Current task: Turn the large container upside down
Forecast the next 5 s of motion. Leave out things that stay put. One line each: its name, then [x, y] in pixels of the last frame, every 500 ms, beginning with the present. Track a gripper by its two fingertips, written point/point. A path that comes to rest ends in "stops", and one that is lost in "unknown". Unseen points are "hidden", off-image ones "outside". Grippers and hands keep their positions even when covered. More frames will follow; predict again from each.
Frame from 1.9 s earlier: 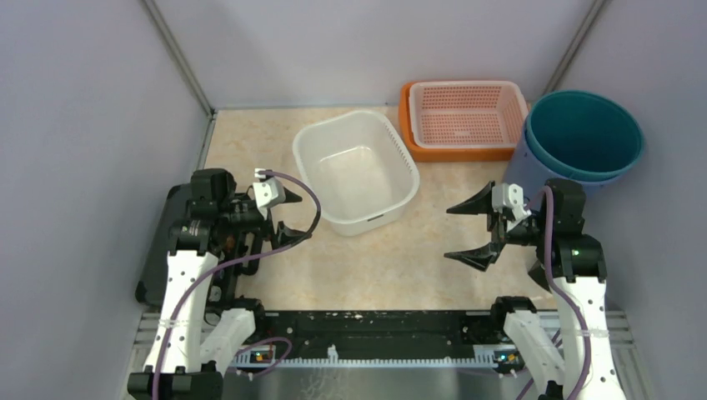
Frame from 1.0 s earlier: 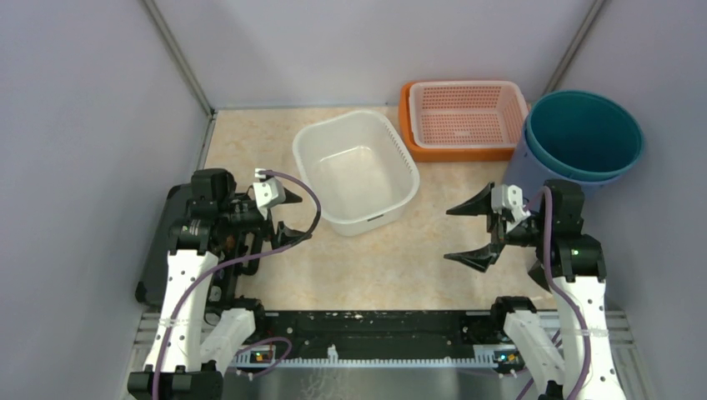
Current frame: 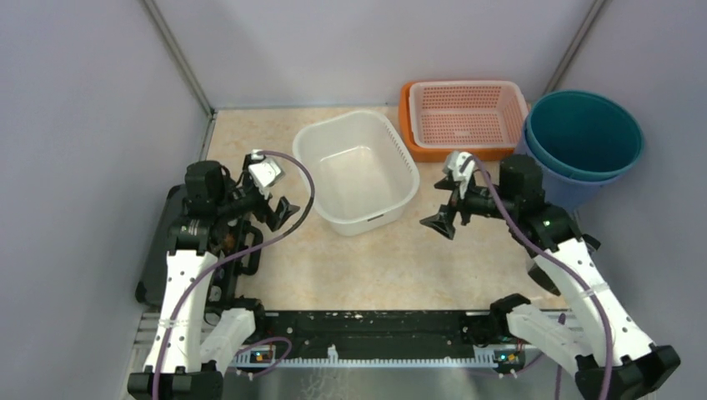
large white plastic container: [356, 173] [356, 173] [356, 173] [356, 174] [358, 178] [362, 183] [366, 187] [369, 196] [372, 204] [377, 205] [381, 204]
robot's left gripper: [278, 179]/[299, 206] [284, 195]/[302, 221] [285, 193]/[303, 220] [285, 194]/[303, 221] [285, 194]/[303, 221] [286, 194]/[303, 221] [286, 195]/[304, 222] stops
robot's right gripper: [421, 219]/[435, 186] [393, 229]/[395, 195] [379, 228]/[380, 208] [374, 216]/[374, 212] [373, 223]/[373, 219] [373, 231]/[373, 227] [372, 222]/[372, 218] [372, 220]/[372, 217] [372, 208]/[372, 205] [371, 195]/[372, 192] [378, 169]/[379, 167]

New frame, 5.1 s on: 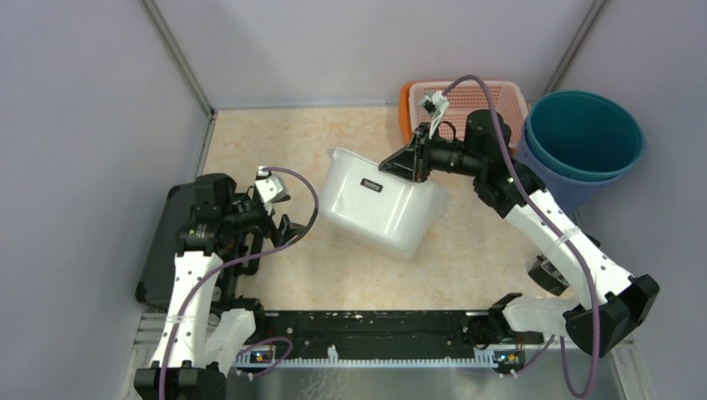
large white plastic container: [382, 203] [383, 200] [392, 188] [402, 180] [406, 178] [399, 191] [388, 202] stops
robot's left gripper: [290, 198]/[306, 226] [291, 198]/[306, 226] [292, 198]/[307, 227] [292, 198]/[307, 227] [301, 187]/[313, 213] [312, 174]/[321, 194] [319, 182]/[327, 198] [314, 187]/[324, 203] [304, 200]/[318, 214] [310, 206]/[321, 216] [315, 203]/[325, 209]
robot's right gripper: [380, 164]/[381, 163] [391, 152]/[392, 151] [408, 139]/[409, 139] [425, 132]/[426, 132] [434, 129]/[436, 129] [440, 138]/[441, 138] [437, 156]/[438, 156] [436, 161]/[437, 161] stops

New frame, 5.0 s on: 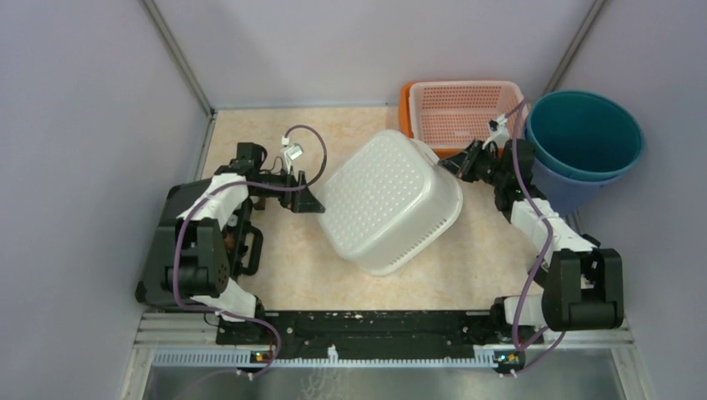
large white plastic container: [390, 202] [391, 201] [392, 202] [392, 204] [392, 207] [385, 212] [377, 218] [374, 220] stops
robot's left gripper: [315, 203]/[325, 209] [321, 201]/[331, 207] [321, 198]/[332, 206] [322, 196]/[334, 210] [322, 195]/[335, 210] [321, 188]/[335, 203] [319, 184]/[335, 199] [320, 183]/[335, 199] [319, 183]/[335, 199] [314, 177]/[332, 196] [342, 172]/[351, 204]
robot's right gripper: [439, 161]/[440, 162] [439, 161]/[440, 161] [440, 163]/[441, 163] [440, 167]/[441, 167] [441, 171]/[441, 172] [437, 184]/[437, 184] [430, 197]/[430, 198] [428, 203]/[429, 203] [426, 206]/[429, 207] [425, 186]/[436, 187] [424, 180]/[442, 167]

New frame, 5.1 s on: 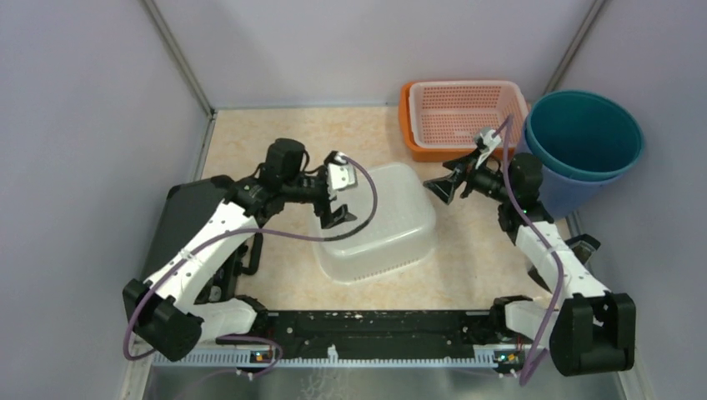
large white plastic container: [373, 223] [373, 222] [366, 215] [347, 199] [328, 183] [326, 181] [323, 170] [320, 154] [319, 149] stops
robot's left gripper: [350, 182]/[356, 216] [361, 227]/[357, 261] [354, 214]/[355, 246] [324, 196]/[333, 225] [309, 181]/[322, 210] [313, 180]/[323, 212] [295, 176]/[307, 205] [281, 154]/[298, 178] [290, 138]/[311, 162] [334, 122]/[356, 145] [338, 136]/[360, 157]
robot's right gripper: [424, 182]/[442, 164] [424, 218]/[435, 188] [421, 245]/[429, 213] [411, 239]/[421, 210] [409, 229]/[421, 199] [410, 231]/[422, 200] [410, 232]/[423, 202] [410, 232]/[422, 201] [410, 230]/[423, 200] [412, 226]/[427, 196] [413, 225]/[427, 195]

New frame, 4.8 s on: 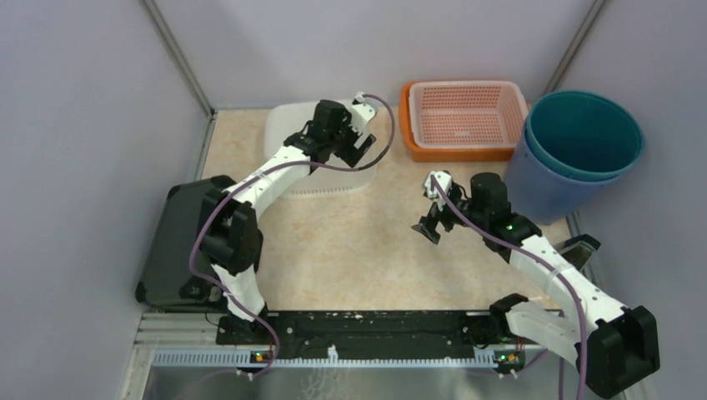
large white plastic container: [319, 149] [309, 145] [290, 141] [288, 140] [286, 138] [284, 136] [274, 133] [264, 130] [257, 128] stops
robot's left gripper: [339, 132]/[361, 153] [327, 140]/[348, 161] [300, 140]/[321, 161] [285, 136]/[306, 156] [279, 129]/[304, 149] [309, 113]/[334, 132] [294, 116]/[318, 132] [274, 118]/[299, 132] [277, 115]/[302, 129] [280, 108]/[305, 121] [299, 104]/[326, 125]
robot's right gripper: [413, 225]/[427, 195] [413, 227]/[427, 196] [412, 227]/[426, 196] [412, 227]/[426, 196] [412, 227]/[426, 197] [412, 227]/[426, 197] [413, 227]/[427, 196] [413, 227]/[427, 196] [413, 227]/[427, 196] [413, 227]/[427, 196] [418, 196]/[439, 166]

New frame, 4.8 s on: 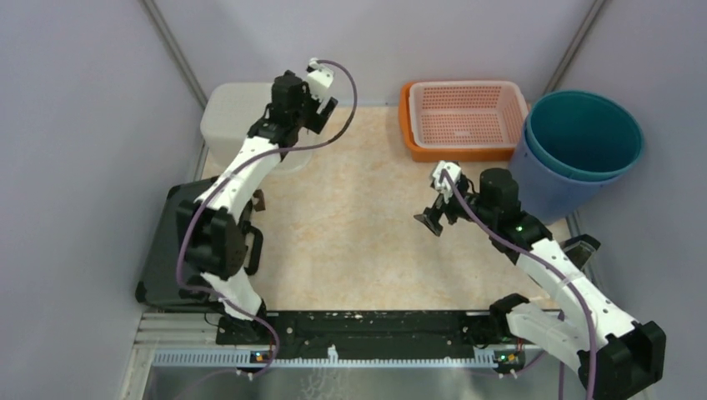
pale perforated basket: [467, 115] [467, 115] [467, 115] [467, 115] [467, 115] [467, 115] [467, 115] [467, 115] [467, 112] [465, 107] [455, 96]
robot's left gripper: [292, 97]/[320, 114] [311, 182]/[328, 209] [308, 195]/[324, 225] [311, 199]/[325, 230] stops
robot's right gripper: [415, 214]/[433, 184] [439, 142]/[474, 115] [436, 127]/[471, 106] [417, 131]/[448, 116] [409, 123]/[433, 115] [409, 130]/[428, 125] [411, 132]/[425, 129] [411, 138]/[424, 134] [415, 138]/[419, 137] [419, 133]/[422, 132] [429, 97]/[432, 96]

